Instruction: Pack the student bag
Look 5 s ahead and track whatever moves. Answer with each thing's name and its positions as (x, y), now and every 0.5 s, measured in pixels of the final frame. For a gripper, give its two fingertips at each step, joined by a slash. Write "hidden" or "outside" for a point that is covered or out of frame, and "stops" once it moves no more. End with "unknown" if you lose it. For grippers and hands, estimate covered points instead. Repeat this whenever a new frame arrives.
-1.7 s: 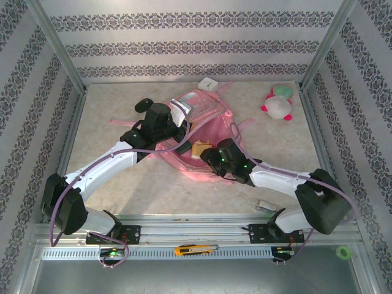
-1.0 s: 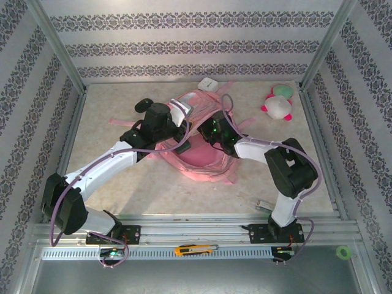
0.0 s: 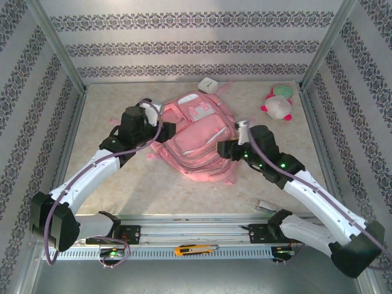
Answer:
robot's left gripper: (164, 121)/(175, 125) (150, 140)/(160, 140) (161, 144)/(169, 144) (166, 145)/(169, 145) (165, 144)/(165, 144) (164, 146)/(164, 146) (169, 155)/(171, 156) (166, 161)/(170, 162) (167, 165)/(168, 166) (177, 171)/(177, 171) (157, 154)/(165, 155)
robot's right gripper: (218, 144)/(230, 142) (207, 172)/(210, 161) (207, 171)/(211, 161) (208, 168)/(212, 159) (206, 160)/(214, 151) (223, 154)/(232, 156) (219, 148)/(226, 151) (219, 148)/(225, 150) (219, 147)/(225, 150) (215, 148)/(221, 151) (221, 143)/(229, 146)

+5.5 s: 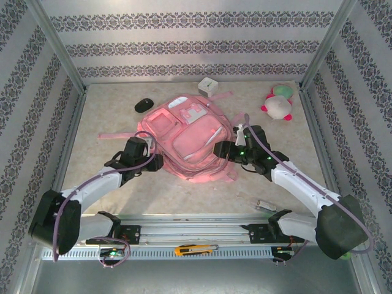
pink backpack: (188, 137) (188, 137) (188, 137) (188, 137) (190, 140) (191, 141) (192, 140) (194, 139) (198, 137) stops
robot's left gripper: (155, 160)/(161, 160) (158, 157)/(165, 158) (162, 158)/(163, 158) (167, 161)/(167, 161) (179, 169)/(179, 169) (177, 153)/(186, 160) (173, 153)/(172, 169) (177, 154)/(175, 160) (181, 157)/(181, 157) (184, 159)/(184, 159) (184, 159)/(184, 159)
robot's right gripper: (213, 149)/(222, 152) (209, 150)/(217, 152) (208, 149)/(216, 151) (206, 147)/(213, 149) (203, 145)/(210, 147) (206, 140)/(213, 142) (207, 154)/(214, 155) (208, 163)/(215, 163) (202, 173)/(208, 173) (192, 174)/(198, 175) (193, 166)/(194, 166)

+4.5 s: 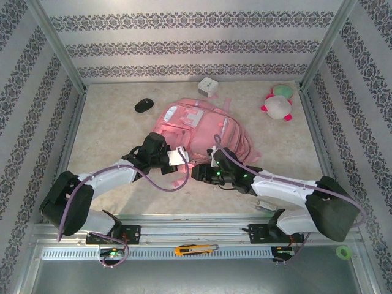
pink backpack: (201, 137) (201, 137) (200, 137) (199, 138) (197, 139) (197, 139) (196, 139) (195, 139) (192, 140) (190, 142) (198, 145)
robot's left gripper: (184, 159)/(184, 159) (184, 159)/(184, 159) (185, 158)/(185, 158) (183, 158)/(183, 158) (181, 159)/(181, 159) (181, 160)/(181, 160) (180, 159)/(180, 159) (180, 159)/(180, 159) (172, 159)/(172, 159) (150, 142)/(163, 147) (149, 154)/(160, 150)
robot's right gripper: (191, 173)/(198, 175) (193, 166)/(194, 166) (211, 165)/(211, 165) (226, 165)/(226, 165) (222, 167)/(225, 168) (218, 168)/(221, 168) (215, 170)/(220, 170) (220, 170)/(220, 170) (223, 168)/(223, 168) (216, 177)/(216, 177) (201, 185)/(201, 185)

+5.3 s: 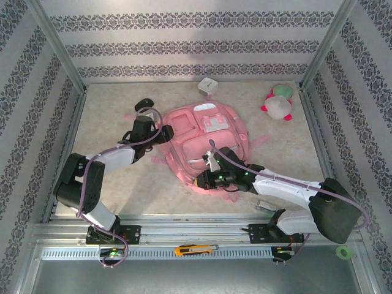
robot's left gripper: (159, 134)/(170, 131) (173, 141)/(181, 157) (189, 162)/(190, 180) (191, 158)/(194, 181) (192, 159)/(193, 182) (194, 158)/(196, 180) (194, 157)/(197, 179) (195, 157)/(198, 178) (195, 156)/(198, 178) (191, 161)/(192, 175) (193, 169)/(193, 169)
robot's right gripper: (196, 183)/(196, 183) (196, 181)/(196, 181) (197, 179)/(197, 179) (198, 178)/(198, 178) (198, 178)/(198, 178) (199, 179)/(199, 179) (199, 180)/(199, 180) (198, 180)/(199, 180) (198, 179)/(198, 179) (198, 177)/(198, 177) (201, 174)/(201, 174)

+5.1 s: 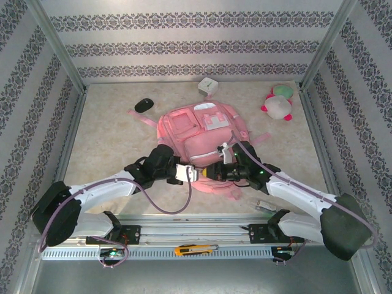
pink backpack: (205, 146) (201, 146) (198, 147) (189, 150) (181, 154) (179, 154) (178, 156) (180, 157) (185, 156) (192, 155) (189, 153)
robot's left gripper: (191, 168)/(191, 168) (174, 160)/(174, 169) (201, 162)/(201, 175) (192, 165)/(192, 165) (173, 164)/(174, 176) (204, 162)/(205, 174) (198, 170)/(198, 170) (194, 173)/(194, 173) (193, 175)/(193, 175) (181, 161)/(184, 176) (187, 163)/(188, 177)
robot's right gripper: (204, 173)/(204, 173) (213, 172)/(213, 172) (212, 174)/(212, 174) (218, 168)/(218, 168) (213, 169)/(213, 169) (213, 169)/(213, 169) (214, 161)/(214, 161) (218, 146)/(218, 146) (217, 144)/(217, 144) (229, 131)/(234, 134) (224, 146)/(230, 149)

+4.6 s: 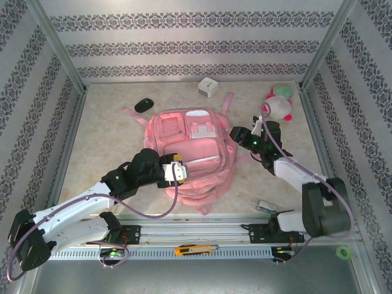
pink backpack: (192, 155) (189, 153) (185, 152) (183, 152) (184, 153) (184, 153) (184, 153) (184, 152) (186, 151) stops
robot's left gripper: (181, 160)/(184, 176) (187, 165)/(188, 173) (171, 158)/(171, 159) (169, 158)/(169, 158) (170, 159)/(170, 160) (171, 160)/(171, 160) (171, 160)/(171, 161) (171, 159)/(171, 160) (172, 153)/(172, 153) (178, 156)/(178, 156) (184, 150)/(188, 160)
robot's right gripper: (230, 131)/(235, 134) (221, 152)/(227, 154) (200, 162)/(207, 162) (220, 146)/(228, 147) (216, 155)/(223, 148) (207, 154)/(208, 144) (207, 157)/(206, 152) (207, 157)/(207, 157) (201, 160)/(201, 160) (198, 165)/(198, 165) (195, 163)/(195, 163)

